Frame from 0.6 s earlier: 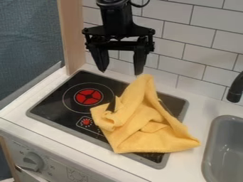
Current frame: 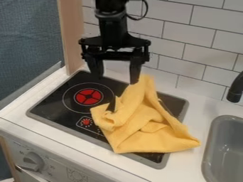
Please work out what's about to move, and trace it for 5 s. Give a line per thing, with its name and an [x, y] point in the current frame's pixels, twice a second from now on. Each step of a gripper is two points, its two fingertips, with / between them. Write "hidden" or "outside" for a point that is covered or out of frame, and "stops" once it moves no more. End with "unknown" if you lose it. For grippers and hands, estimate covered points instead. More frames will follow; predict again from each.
yellow cloth: [142, 121] [142, 121] [142, 121] [141, 120] [140, 118] [138, 117] [133, 112] [128, 109] [126, 108] [124, 106] [123, 104]
black robot gripper: [99, 78]/[133, 84] [95, 90]/[128, 95] [91, 101]/[123, 107] [92, 101]/[118, 106] [96, 94]/[113, 97] [101, 86]/[108, 87] [92, 72]/[96, 73] [87, 69]/[92, 70] [82, 73]/[90, 75] [72, 70]/[89, 74] [66, 62]/[90, 67]

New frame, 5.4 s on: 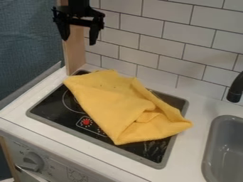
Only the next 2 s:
black robot gripper: [65, 40]/[92, 45] [63, 35]/[91, 39] stops

